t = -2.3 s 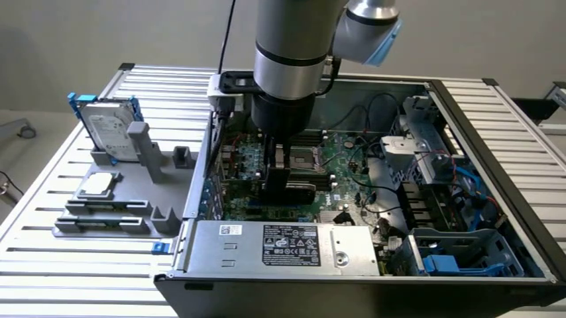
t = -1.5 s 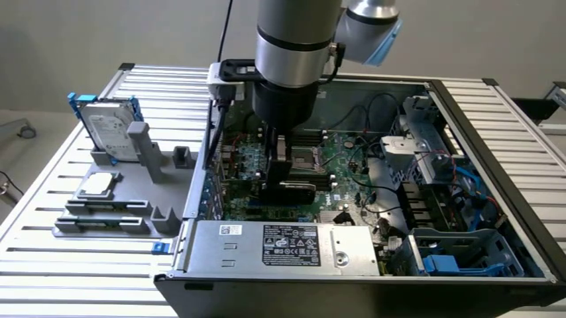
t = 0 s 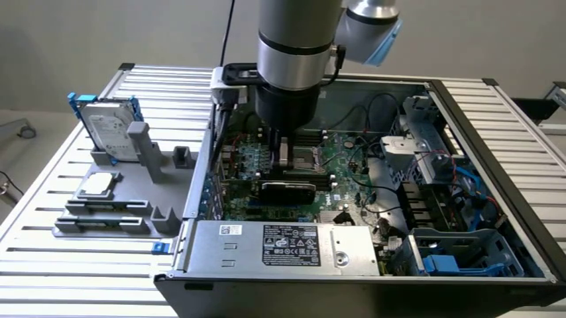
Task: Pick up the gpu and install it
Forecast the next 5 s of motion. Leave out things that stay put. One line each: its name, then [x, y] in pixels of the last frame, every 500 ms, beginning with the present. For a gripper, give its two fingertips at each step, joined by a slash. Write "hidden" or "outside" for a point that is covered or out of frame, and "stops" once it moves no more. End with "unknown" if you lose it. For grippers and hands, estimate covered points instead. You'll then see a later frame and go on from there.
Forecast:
gripper: [275, 170]/[275, 170] [273, 172]/[273, 173] [272, 175]/[272, 175] [272, 178]/[272, 179] [272, 179]/[272, 179] [272, 176]/[272, 176] [269, 171]/[269, 172] [260, 171]/[260, 172] [253, 171]/[253, 171] [246, 171]/[246, 172] [239, 172]/[239, 172]

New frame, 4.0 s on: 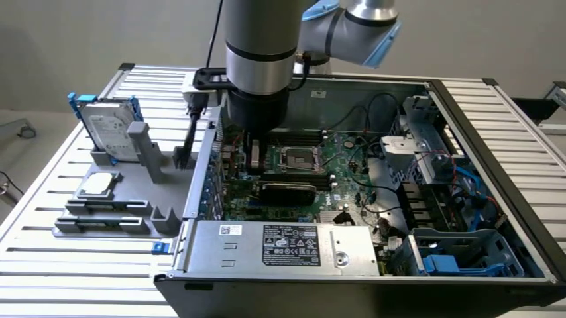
gripper: [253, 171]/[253, 171] [246, 171]/[246, 172] [239, 172]/[239, 172] [234, 172]/[234, 172] [232, 172]/[232, 172] [231, 171]/[231, 172] [230, 173]/[230, 173] stops

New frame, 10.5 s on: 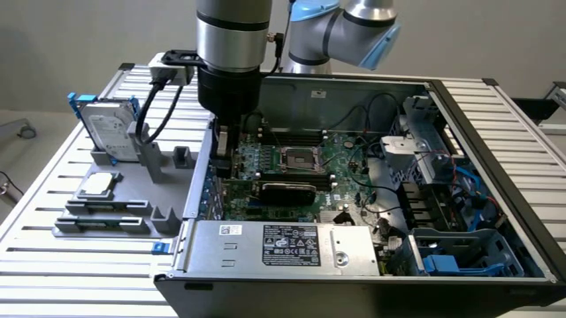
gripper: [224, 175]/[224, 175] [224, 175]/[224, 175] [224, 174]/[224, 174] [224, 173]/[224, 173] [224, 173]/[224, 173] [224, 168]/[224, 168] stops

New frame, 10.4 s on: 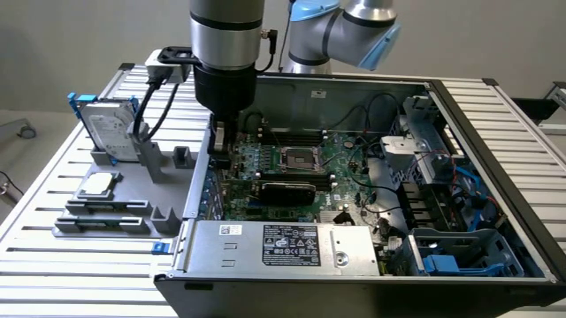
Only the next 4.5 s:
gripper: [224, 166]/[224, 166] [223, 166]/[223, 166] [223, 166]/[223, 167] [223, 166]/[223, 167] [230, 165]/[230, 165] [239, 162]/[239, 162] [254, 157]/[254, 157] [267, 153]/[267, 153] [276, 153]/[276, 153] [276, 153]/[276, 153]

